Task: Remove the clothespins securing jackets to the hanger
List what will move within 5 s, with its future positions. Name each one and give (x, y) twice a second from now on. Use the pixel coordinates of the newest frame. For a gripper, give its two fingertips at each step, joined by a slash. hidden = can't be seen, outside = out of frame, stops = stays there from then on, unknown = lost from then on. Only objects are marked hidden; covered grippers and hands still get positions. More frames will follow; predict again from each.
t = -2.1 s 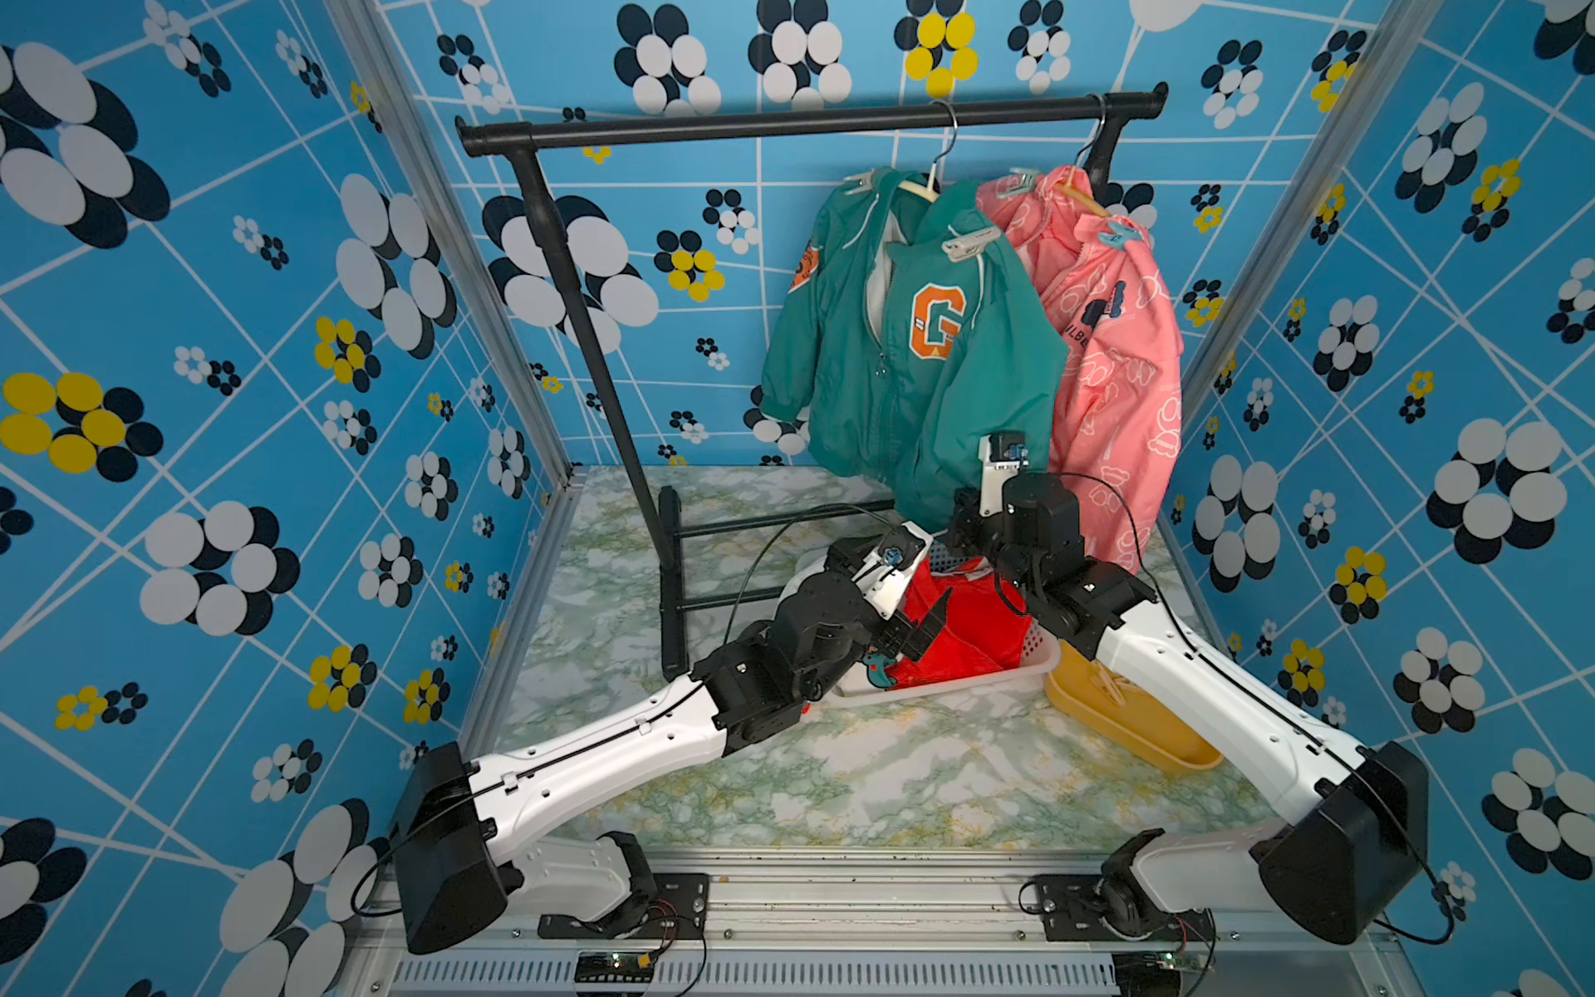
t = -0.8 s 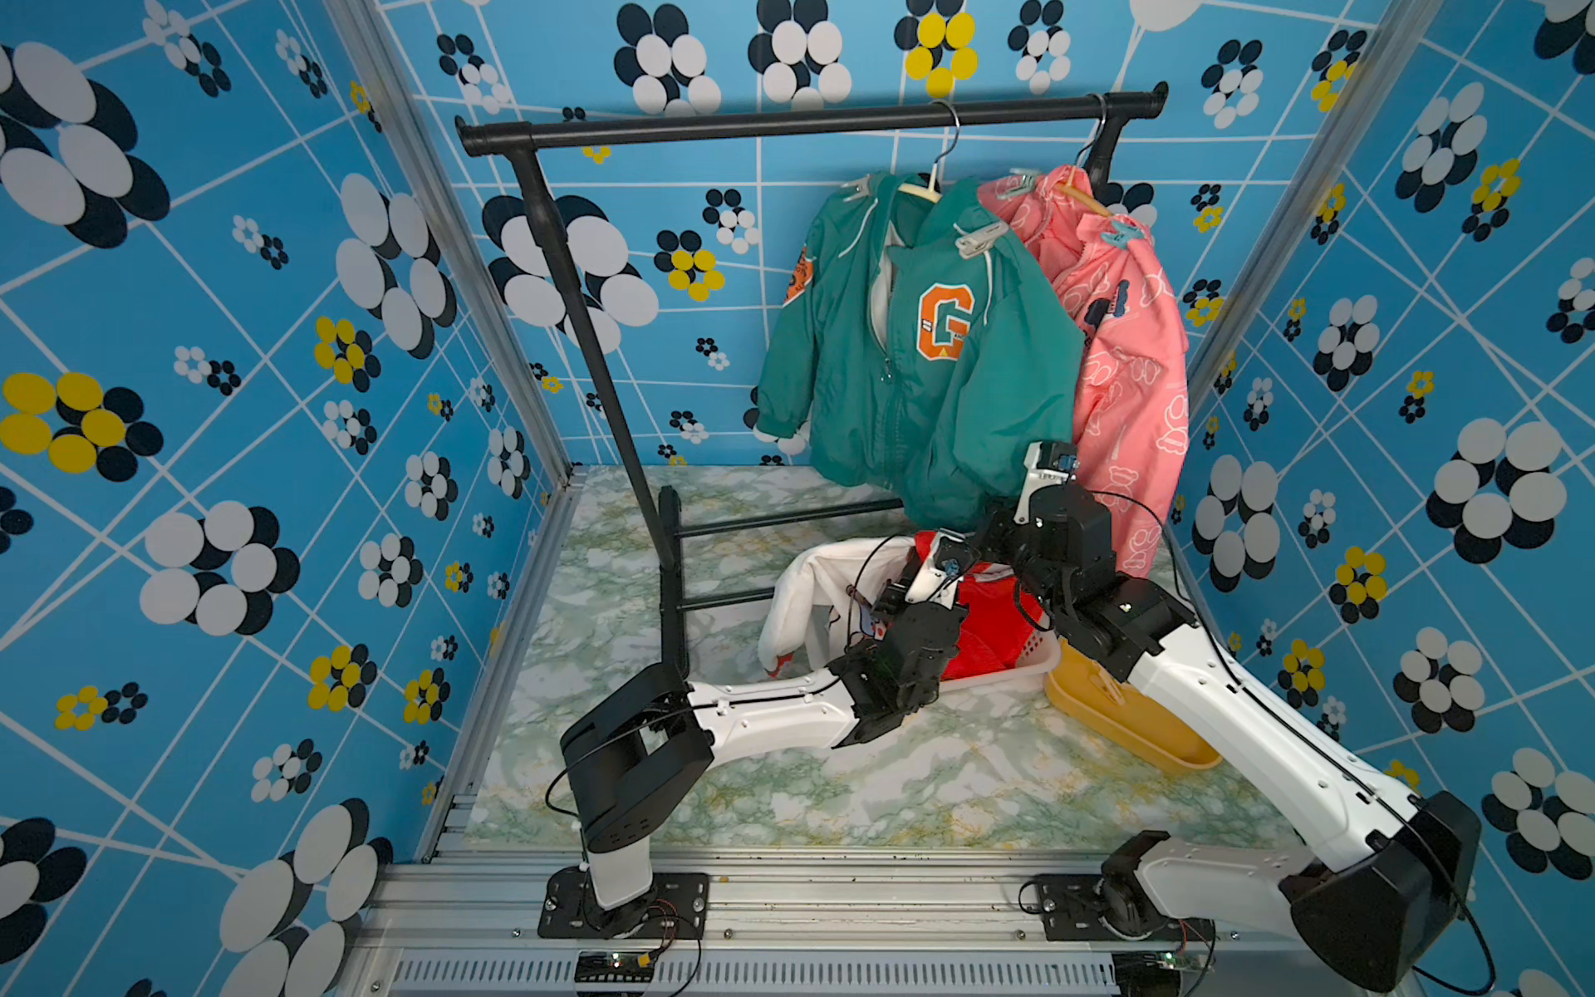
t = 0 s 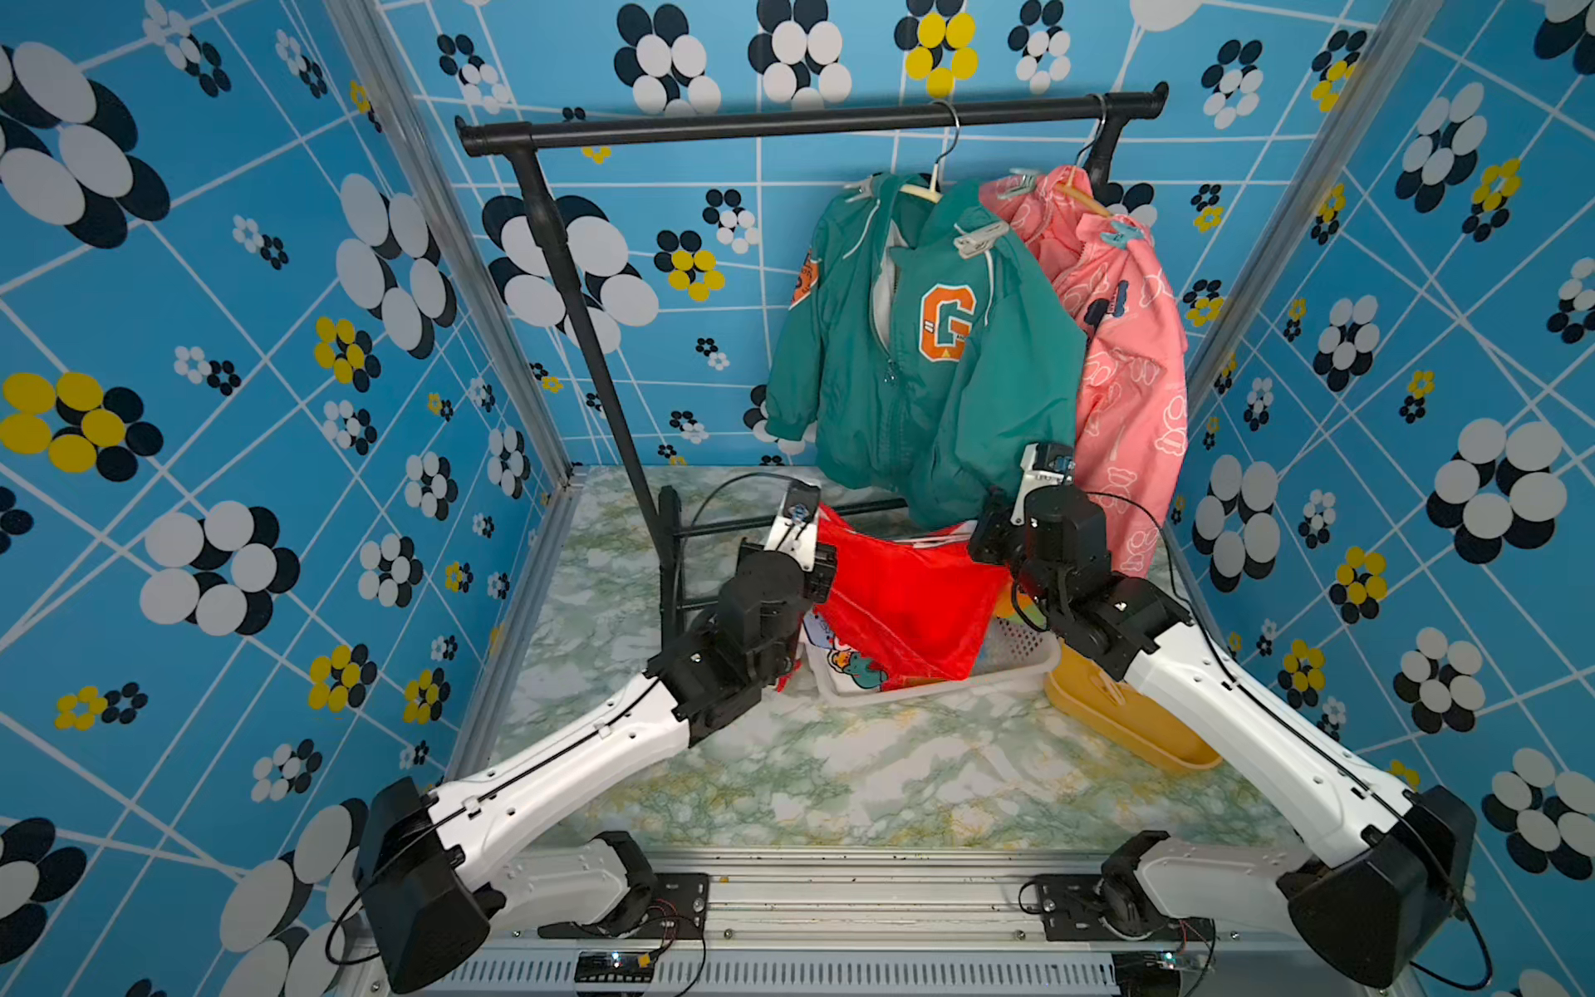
red jacket: (902, 606) (880, 606) (891, 576) (885, 547) (876, 562) (909, 584) (942, 606) (947, 623) stops
pink wire hanger: (910, 543) (877, 538) (906, 489) (902, 443) (882, 448) (924, 452) (967, 456) (949, 469) (955, 449) (950, 437) (933, 473)
robot's left gripper: (805, 511)/(807, 512) (759, 547)/(760, 547) (782, 506)/(784, 507) (777, 460)/(778, 460) (805, 392)/(806, 393) (916, 418)/(917, 419) (927, 503)/(928, 503) (889, 580)/(890, 581) (881, 599)/(882, 599) (844, 530)/(905, 563) (770, 554)/(832, 614)
robot's right gripper: (987, 503)/(990, 504) (996, 498)/(999, 498) (1036, 444)/(1039, 444) (1008, 380)/(1010, 381) (963, 383)/(965, 384) (1044, 404)/(1046, 405) (1072, 431)/(1074, 433) (1048, 437)/(1050, 439) (1049, 432)/(1050, 434) (1063, 365)/(1065, 366) (1015, 380)/(1017, 380)

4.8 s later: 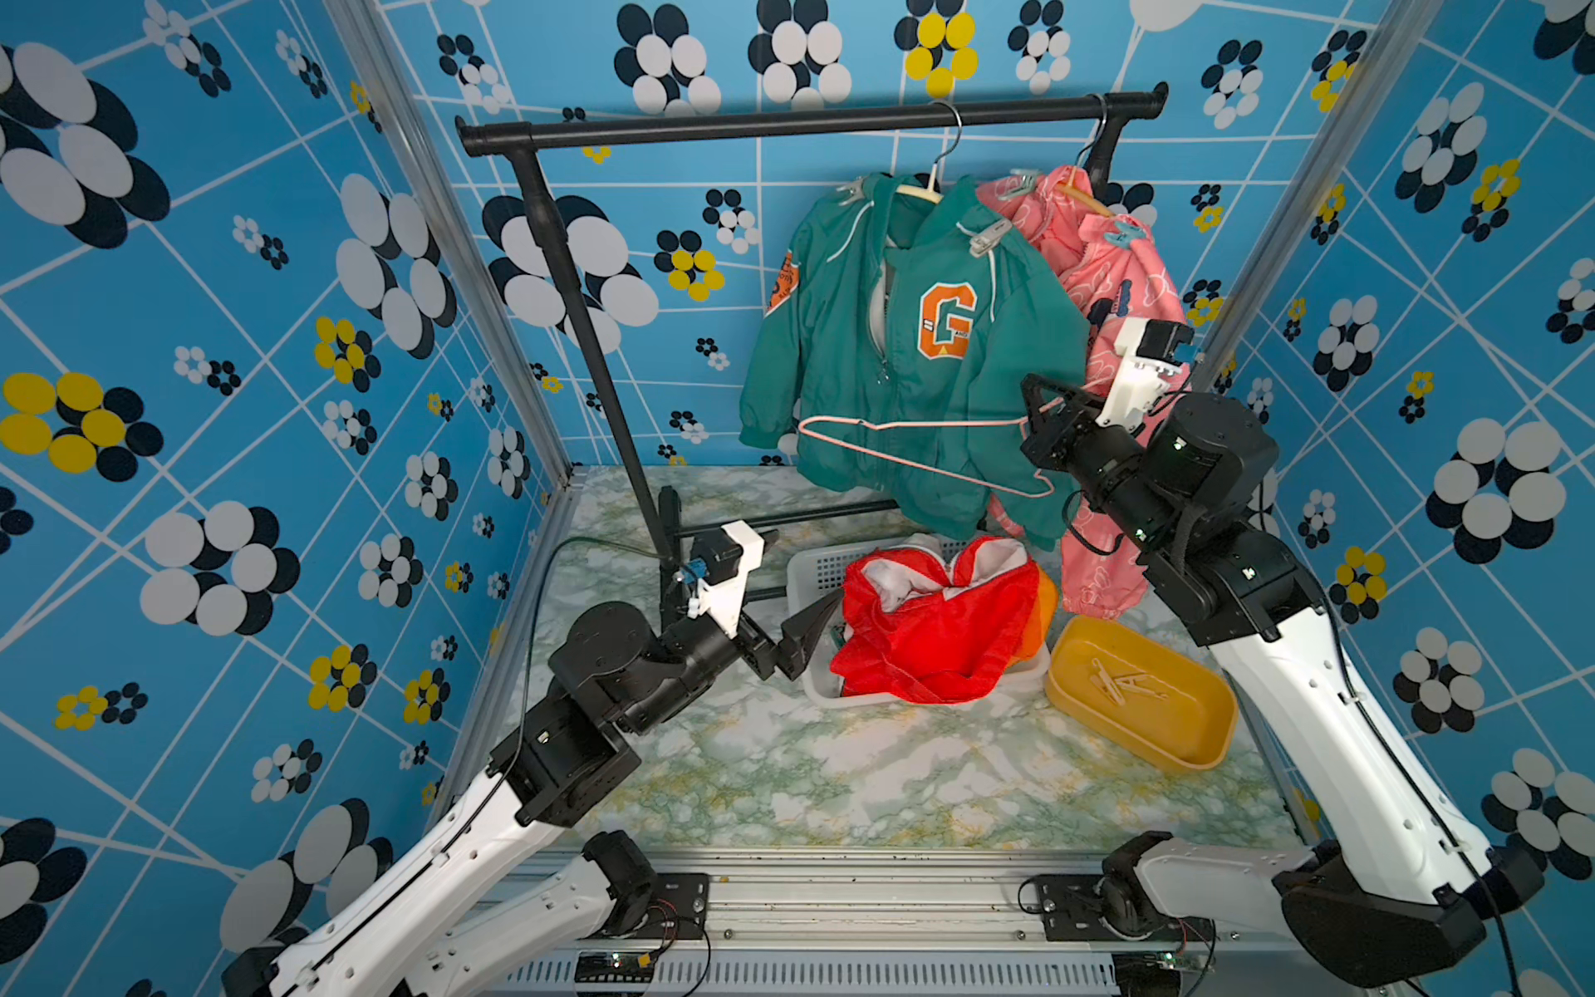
pink wire hanger: (932, 461) (935, 491) (924, 511) (918, 525) (919, 524) (916, 523) (915, 523) (895, 503) (806, 463) (704, 372) (635, 270)
robot's left gripper: (786, 535)/(847, 589) (773, 551)/(834, 610) (775, 526)/(832, 580) (818, 532)/(847, 565) (819, 537)/(835, 556) (827, 539)/(834, 548) (835, 544)/(836, 546) (824, 545)/(826, 546) (748, 533)/(750, 534) (688, 460)/(691, 461) (628, 393)/(631, 393)
robot's right gripper: (1027, 380)/(1029, 381) (990, 412)/(993, 412) (974, 437)/(976, 437) (938, 455)/(940, 454) (939, 440)/(941, 439) (931, 445)/(933, 445) (929, 445)/(931, 444) (914, 448)/(952, 437) (943, 450)/(992, 438) (960, 467)/(1013, 457) (959, 517)/(1009, 510)

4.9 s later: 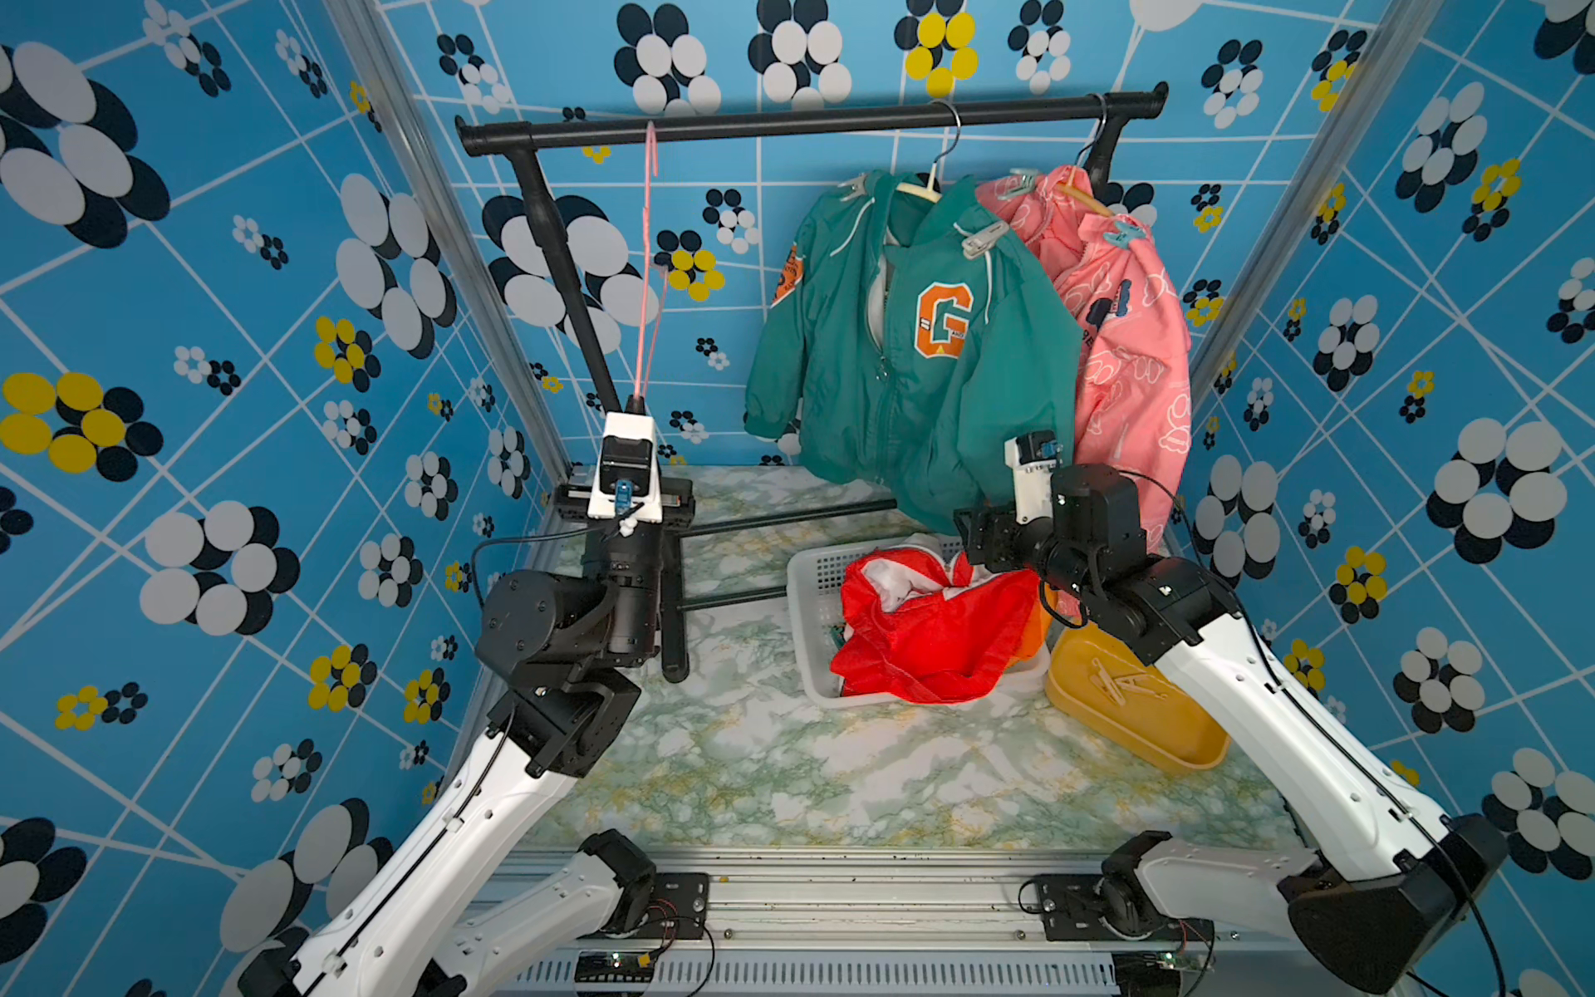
pink wire hanger: (645, 279) (566, 212) (575, 240) (592, 274) (600, 295) (593, 304) (586, 300) (590, 302) stops
green jacket with letter G: (917, 349) (917, 349) (917, 349) (917, 349) (917, 349) (917, 349) (917, 349) (899, 346) (898, 344) (899, 336) (901, 321)
cream hanger with metal hook: (920, 199) (920, 199) (920, 199) (920, 199) (920, 199) (920, 199) (920, 199) (911, 198) (909, 195) (910, 183) (920, 164)
pale green clothespin: (852, 187) (852, 187) (852, 187) (852, 187) (852, 187) (852, 187) (852, 187) (847, 175) (850, 166) (855, 153) (869, 125)
robot's left gripper: (641, 400)/(644, 400) (579, 345)/(583, 345) (591, 333)/(594, 333) (594, 386)/(611, 386) (497, 430)/(615, 433) (656, 492)/(735, 547) (810, 531)/(866, 584) (814, 529)/(872, 580) (831, 523)/(888, 574) stops
robot's right gripper: (956, 515)/(1007, 508) (967, 518)/(1018, 514) (980, 524)/(1032, 520) (991, 519)/(1044, 517) (1015, 443)/(1088, 432) (1038, 337)/(1124, 313) (1012, 292)/(1074, 269) (986, 312)/(1016, 298) (979, 318)/(987, 314) (983, 299)/(990, 297) (985, 292)/(993, 289)

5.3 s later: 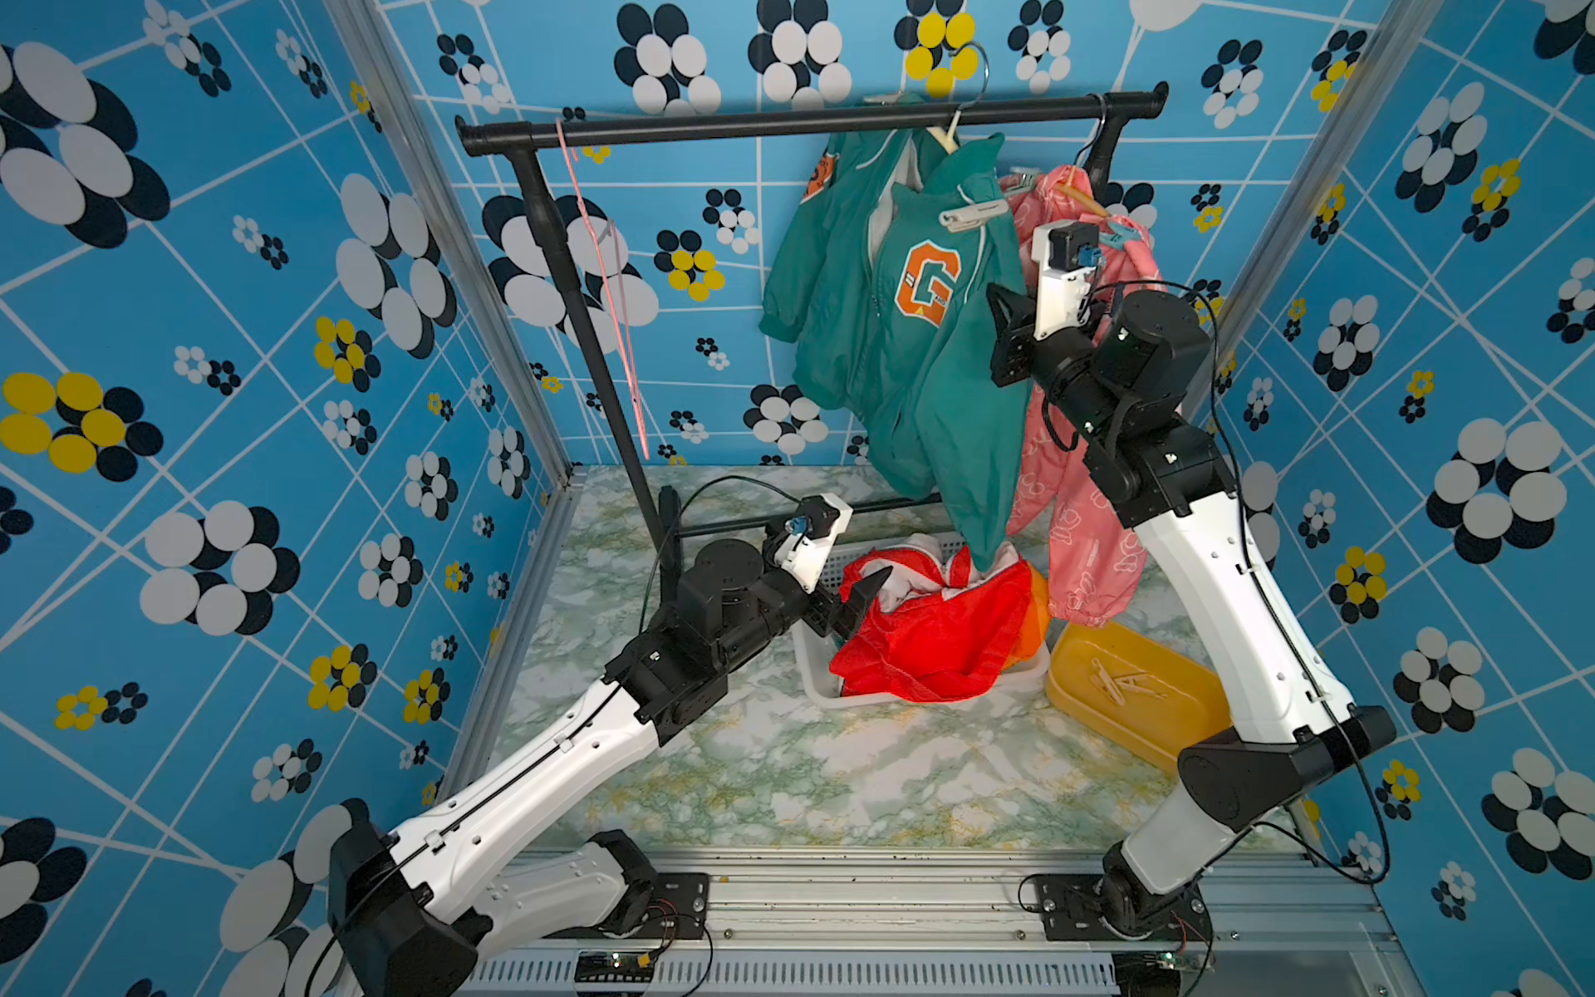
green jacket with letter G: (905, 312) (919, 344) (945, 406) (974, 473) (1006, 525) (1006, 528) (959, 495) (919, 470) (901, 470) (900, 499) (892, 531)
cream hanger with metal hook: (932, 152) (943, 192) (964, 267) (996, 348) (1035, 406) (1032, 408) (960, 375) (911, 342) (898, 340) (885, 372) (845, 408)
white clothespin: (974, 214) (987, 256) (1009, 334) (1050, 418) (1098, 485) (1095, 488) (1015, 439) (964, 398) (956, 397) (940, 426) (897, 458)
pale green clothespin: (882, 102) (890, 147) (905, 232) (933, 305) (967, 354) (960, 354) (895, 332) (855, 303) (833, 303) (826, 339) (791, 384)
robot's left gripper: (834, 522)/(890, 570) (825, 523)/(883, 569) (825, 524)/(884, 571) (807, 506)/(871, 548) (792, 469)/(853, 476) (833, 446)/(878, 448) (860, 473)/(871, 478) (856, 497)/(886, 510) (845, 507)/(885, 527) (869, 481)/(920, 502) (878, 464)/(931, 476)
robot's right gripper: (992, 286)/(1001, 283) (999, 300)/(1008, 297) (1031, 396)/(1040, 392) (1083, 490)/(1092, 486) (1124, 552)/(1133, 547) (1119, 556)/(1128, 550) (1026, 488)/(1034, 484) (977, 455)/(984, 451) (974, 448)/(981, 444) (963, 476)/(970, 472) (931, 502)/(937, 497)

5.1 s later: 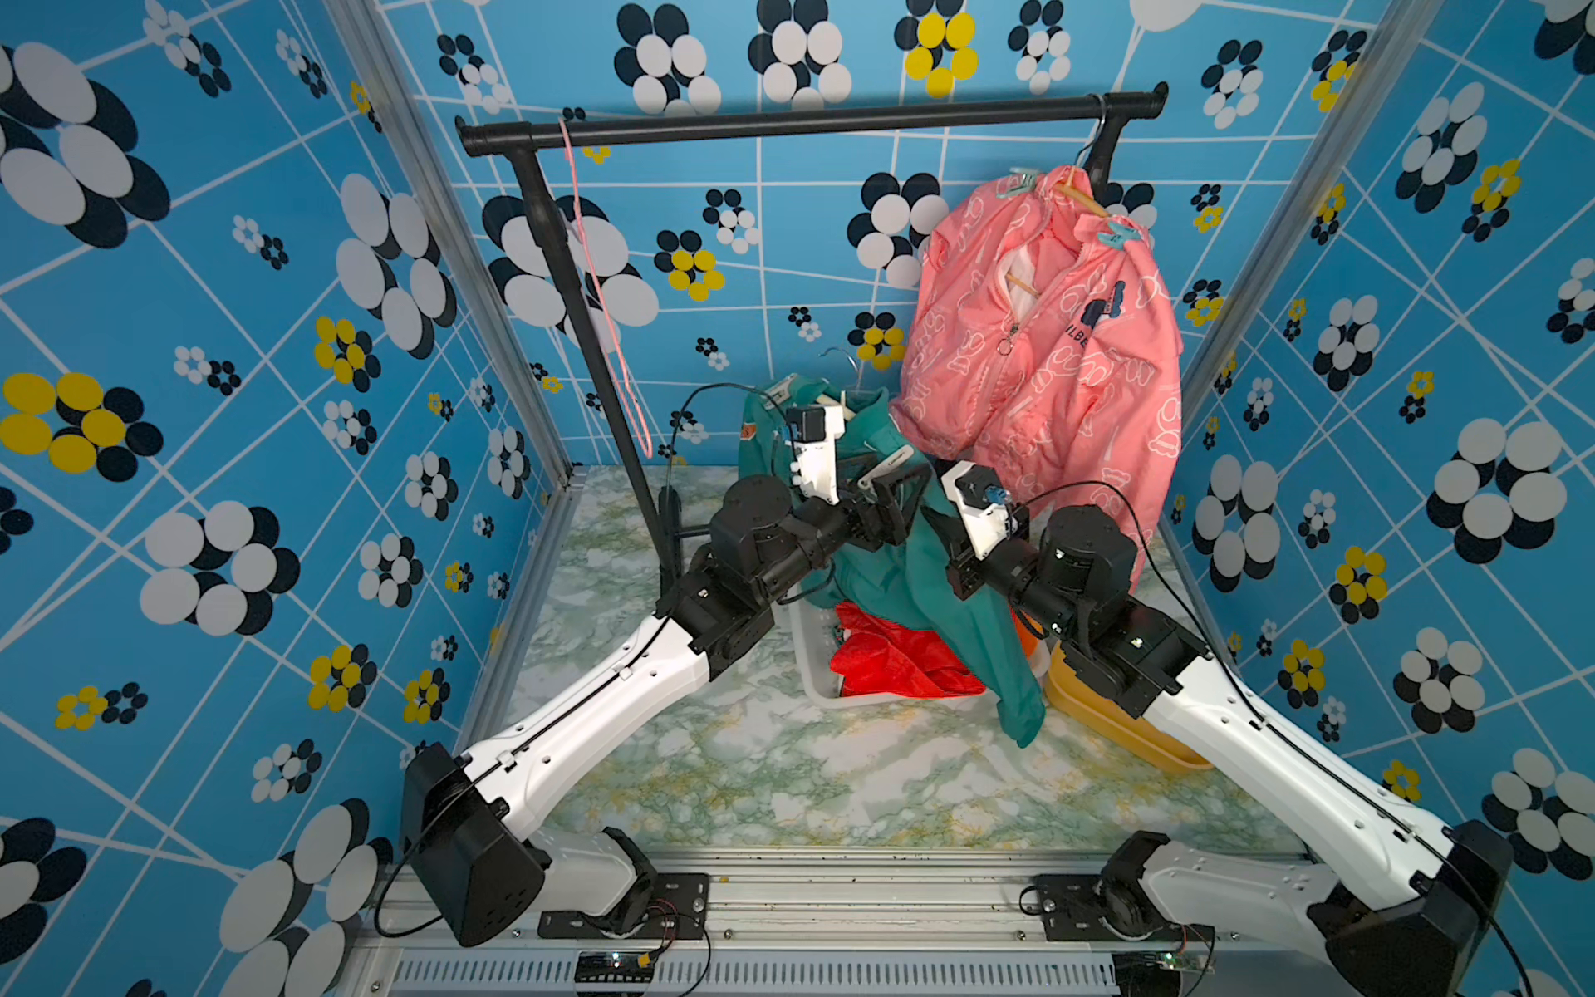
green jacket with letter G: (890, 536) (899, 536) (900, 536) (899, 535) (898, 534) (898, 532) (903, 525) (915, 504) (917, 477) stops
cream hanger with metal hook: (835, 414) (841, 416) (845, 414) (845, 411) (845, 408) (846, 406) (859, 398) (889, 369) (895, 339) stops
white clothespin: (887, 464) (889, 464) (890, 461) (890, 459) (890, 458) (887, 457) (882, 480) (943, 587) (1076, 716) (1115, 722) (1121, 700)
pale green clothespin: (780, 391) (789, 387) (793, 384) (793, 382) (794, 380) (797, 378) (812, 369) (844, 345) (852, 322) (849, 326) (847, 334)
robot's left gripper: (877, 459)/(929, 469) (846, 446)/(878, 439) (873, 463)/(892, 450) (882, 464)/(890, 450) (884, 464)/(888, 455) (882, 464)/(885, 459) (866, 468)/(871, 466) (910, 575)/(917, 581) (967, 662)/(973, 670) (1073, 713)/(1078, 723) (1125, 702)/(1132, 712)
robot's right gripper: (925, 508)/(931, 503) (927, 508)/(934, 503) (927, 504)/(934, 499) (927, 498)/(934, 494) (926, 497)/(933, 492) (929, 495)/(936, 490) (936, 493)/(943, 489) (971, 468)/(979, 464) (976, 441)/(984, 437) (967, 422)/(974, 418) (966, 429)/(974, 425)

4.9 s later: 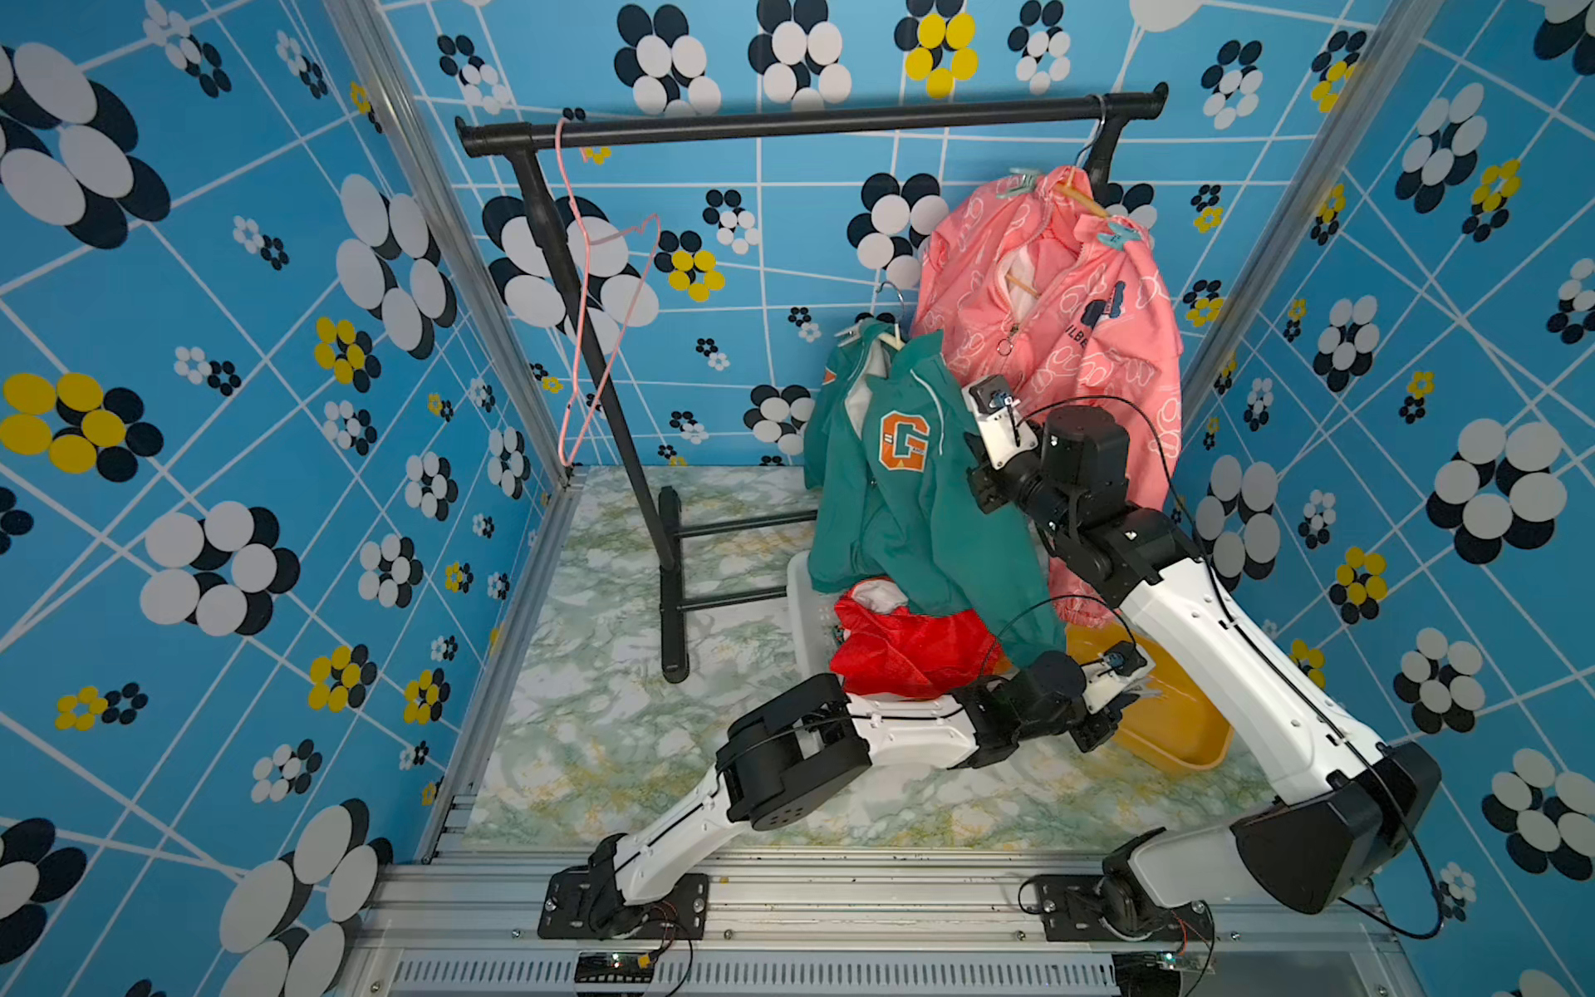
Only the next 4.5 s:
green jacket with letter G: (917, 486) (917, 488) (919, 494) (928, 503) (937, 521) (936, 539) (932, 548) stops
cream hanger with metal hook: (892, 351) (893, 354) (899, 361) (913, 369) (928, 393) (923, 427) (900, 446) stops
pale green clothespin: (847, 334) (848, 337) (855, 344) (869, 352) (884, 371) (878, 400) (850, 416) stops
robot's left gripper: (1122, 713)/(1128, 723) (1119, 666)/(1144, 701) (1095, 668)/(1127, 721) (957, 561)/(995, 598) (830, 490)/(870, 490) (848, 466)/(852, 434) (848, 437)/(840, 406) stops
robot's right gripper: (965, 424)/(972, 420) (969, 439)/(976, 435) (971, 442)/(978, 437) (986, 456)/(993, 452) (1006, 483)/(1013, 479) (997, 525)/(1005, 520) (984, 533)/(991, 528) stops

